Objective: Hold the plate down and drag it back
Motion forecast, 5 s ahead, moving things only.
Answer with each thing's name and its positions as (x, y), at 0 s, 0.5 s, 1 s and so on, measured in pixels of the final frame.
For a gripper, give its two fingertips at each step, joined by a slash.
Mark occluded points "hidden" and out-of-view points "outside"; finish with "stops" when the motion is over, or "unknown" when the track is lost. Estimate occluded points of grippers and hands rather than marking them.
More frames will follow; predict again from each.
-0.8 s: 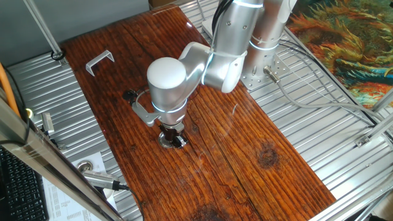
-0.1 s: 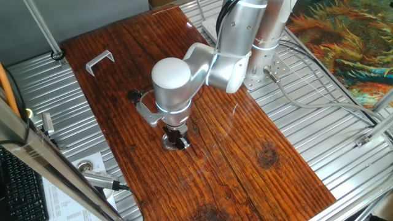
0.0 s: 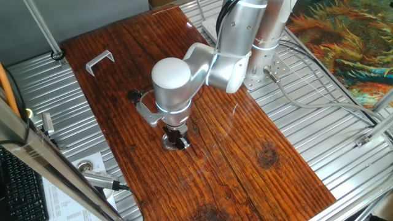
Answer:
gripper: (178, 148)/(177, 147) (179, 149)/(178, 148) (180, 150)/(179, 149) (180, 150)/(180, 150) (180, 150)/(180, 150) (180, 151)/(180, 150) (180, 151)/(180, 150) (180, 151)/(180, 150) (180, 151)/(180, 150) (183, 151)/(178, 146) (182, 150)/(172, 136)

